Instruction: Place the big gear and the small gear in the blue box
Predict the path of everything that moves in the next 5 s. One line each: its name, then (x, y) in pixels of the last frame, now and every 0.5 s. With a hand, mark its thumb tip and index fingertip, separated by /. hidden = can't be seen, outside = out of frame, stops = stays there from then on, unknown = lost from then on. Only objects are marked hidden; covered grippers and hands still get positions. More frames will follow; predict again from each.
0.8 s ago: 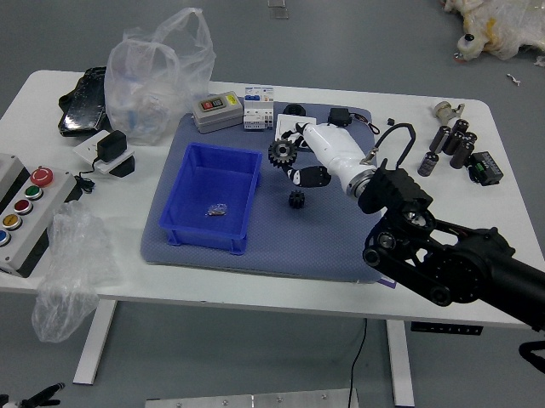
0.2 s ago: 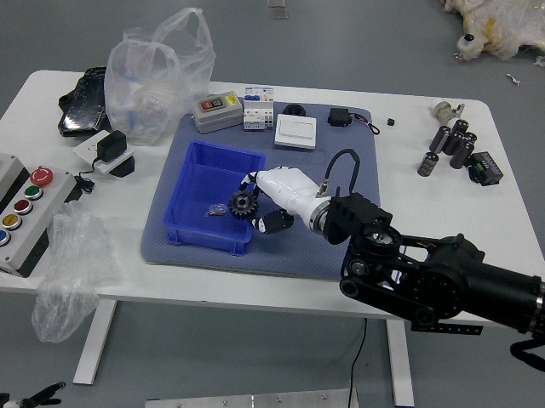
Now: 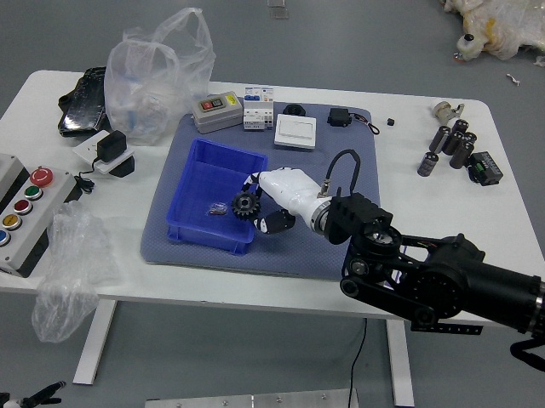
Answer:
big black gear: (246, 206) (195, 213) stops
small black gear: hidden hidden (296, 200) (296, 200) (297, 199) (290, 181) (249, 184) (220, 215) (215, 235) stops
right robot hand: (255, 221)/(244, 190) (247, 193)/(234, 147) (291, 198)/(290, 152) (282, 215)/(291, 172) (289, 213)/(294, 184) (290, 190)/(287, 171) (252, 194)/(244, 174) (229, 196)/(222, 159) (266, 152)/(268, 105) (369, 89)/(375, 69) (462, 96)/(483, 71)

